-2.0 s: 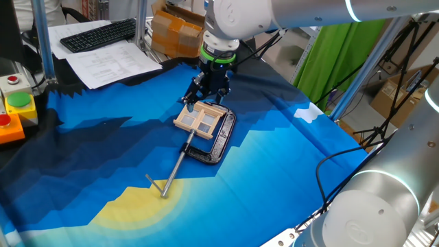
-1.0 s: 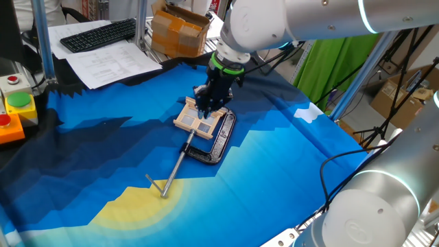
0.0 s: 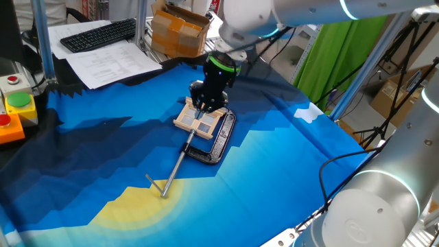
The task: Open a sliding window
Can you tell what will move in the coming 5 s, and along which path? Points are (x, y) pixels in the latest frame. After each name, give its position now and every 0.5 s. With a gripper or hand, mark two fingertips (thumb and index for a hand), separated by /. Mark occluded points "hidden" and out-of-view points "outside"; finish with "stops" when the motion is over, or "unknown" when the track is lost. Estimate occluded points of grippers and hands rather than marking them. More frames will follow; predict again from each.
hand on the left: outside outside outside outside outside outside outside outside (0, 178)/(4, 174) (13, 181)/(23, 172) (24, 183)/(34, 174)
gripper: (196, 118)/(196, 118) (190, 114)/(190, 114) (181, 109)/(181, 109) (174, 104)/(174, 104) (174, 102)/(174, 102) (174, 100)/(174, 100) (175, 98)/(175, 98) (174, 95)/(174, 95) (172, 93)/(172, 93) stops

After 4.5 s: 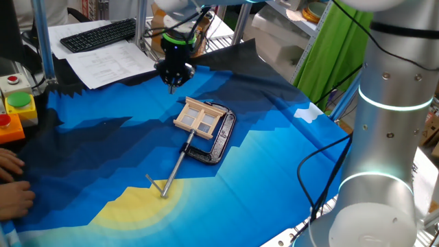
miniature wooden sliding window: (199, 119) (199, 119) (199, 119) (199, 119) (198, 120) (192, 128) (188, 132) (188, 132) (190, 129) (194, 126) (195, 125)
black metal C-clamp: (202, 145) (202, 145) (202, 145) (202, 145) (200, 147) (194, 157) (191, 162) (191, 162) (193, 159) (196, 153) (196, 152)
hand on the left: (13, 181)/(23, 172) (24, 183)/(34, 174) (22, 181)/(33, 174) (19, 176)/(32, 168) (17, 173)/(31, 166) (17, 174)/(33, 171) (18, 175)/(34, 174) (20, 178)/(34, 174) (21, 179)/(34, 175) stops
hand on the right: (23, 183)/(30, 187) (30, 184)/(37, 187) (38, 183)/(44, 187) (90, 172)/(95, 182) (123, 169)/(128, 182) (130, 185)/(138, 199) (133, 194)/(144, 209) (130, 188)/(141, 207) (129, 181)/(142, 203) (130, 175)/(146, 196) (59, 185)/(68, 194)
gripper: (171, 92)/(171, 92) (172, 92)/(172, 92) (173, 93)/(173, 93) (190, 100)/(190, 100) (191, 102)/(191, 102) (191, 102)/(191, 102) (191, 102)/(191, 102) (191, 102)/(191, 102) (191, 113)/(191, 113) (188, 119)/(188, 119) (187, 121)/(187, 121)

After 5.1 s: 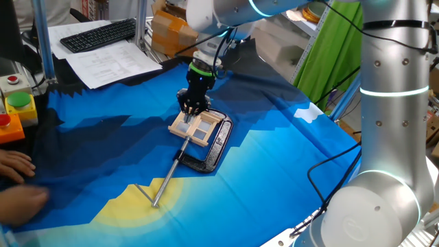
hand on the right: (41, 188)/(48, 194) (32, 193)/(39, 196) stops

